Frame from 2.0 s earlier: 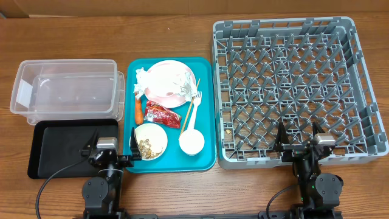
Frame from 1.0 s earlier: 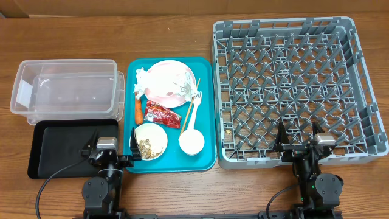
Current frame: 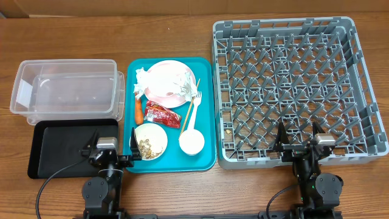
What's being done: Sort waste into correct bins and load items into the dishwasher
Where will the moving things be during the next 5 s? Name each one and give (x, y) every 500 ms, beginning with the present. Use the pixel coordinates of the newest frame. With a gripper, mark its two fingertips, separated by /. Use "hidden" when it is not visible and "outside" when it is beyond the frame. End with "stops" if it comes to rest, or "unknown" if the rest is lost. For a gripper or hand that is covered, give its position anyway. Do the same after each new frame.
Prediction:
robot's left gripper: (99, 130)/(132, 128) (99, 130)/(132, 128) (99, 130)/(132, 128) (99, 130)/(132, 128) (112, 128)/(142, 130) (117, 125)/(149, 136) (114, 114)/(147, 118) (127, 127)/(155, 119) (137, 121)/(159, 114) (157, 129)/(165, 128) (158, 131)/(165, 130)

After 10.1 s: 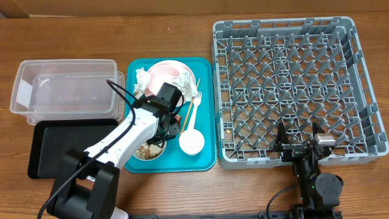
white bowl: (148, 142) (148, 142) (141, 134) (135, 127) (123, 126) (104, 135) (85, 143) (71, 149) (66, 147) (65, 142) (66, 141)
rice and food scraps: (147, 148) (147, 148) (141, 141) (134, 134) (123, 134) (104, 143) (85, 152) (71, 160) (71, 163) (74, 164) (75, 164)
crumpled white napkin: (142, 83) (142, 83) (137, 83) (133, 84) (131, 85) stops
robot's left gripper: (162, 137)/(167, 135) (163, 136)/(165, 136) (162, 136)/(162, 136) (158, 123)/(158, 123) (136, 117)/(136, 117) (101, 117)/(102, 117) (81, 127)/(81, 127) (73, 141)/(73, 141) (68, 141)/(68, 141) (66, 137)/(66, 137) (66, 136)/(66, 136)

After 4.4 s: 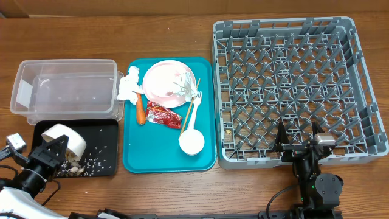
white bowl: (64, 142) (66, 141) (67, 141) (65, 138) (62, 134) (63, 129) (64, 122) (66, 122) (70, 124) stops
robot's left gripper: (66, 137)/(66, 137) (66, 136)/(66, 136) (68, 136)/(68, 136) (65, 135)/(65, 135) (63, 132)/(63, 132) (63, 130)/(63, 130) (67, 123)/(67, 123) (68, 122)/(68, 122) (71, 124)/(71, 124) stops

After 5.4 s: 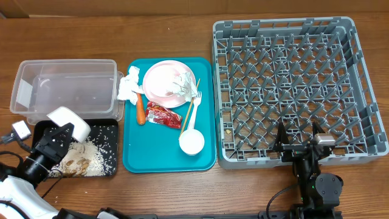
white bowl: (69, 124) (69, 126) (72, 128) (88, 125) (121, 133) (147, 141) (152, 146) stops
robot's left gripper: (71, 125)/(71, 125) (72, 126)/(72, 126) (75, 126)/(75, 126) (98, 120)/(98, 120) (142, 130)/(142, 130) (167, 139)/(167, 139) (167, 145)/(169, 145) (160, 142)/(172, 142) (145, 109)/(158, 107) (140, 105)/(146, 103) (135, 110)/(143, 108)

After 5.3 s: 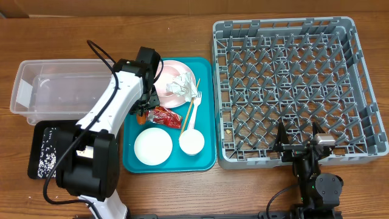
orange carrot: (140, 109) (140, 109) (140, 109) (140, 109) (140, 110) (139, 108) (143, 103) (147, 99) (135, 91) (102, 109) (69, 127)
robot's left gripper: (136, 110)/(143, 108) (136, 110)/(144, 108) (135, 109)/(143, 106) (134, 116)/(144, 114) (136, 115)/(142, 113) (134, 118)/(140, 117) (136, 107)/(143, 107) (151, 105)/(158, 104) (128, 96)/(135, 93) (63, 123)/(69, 115) (58, 137)/(62, 129)

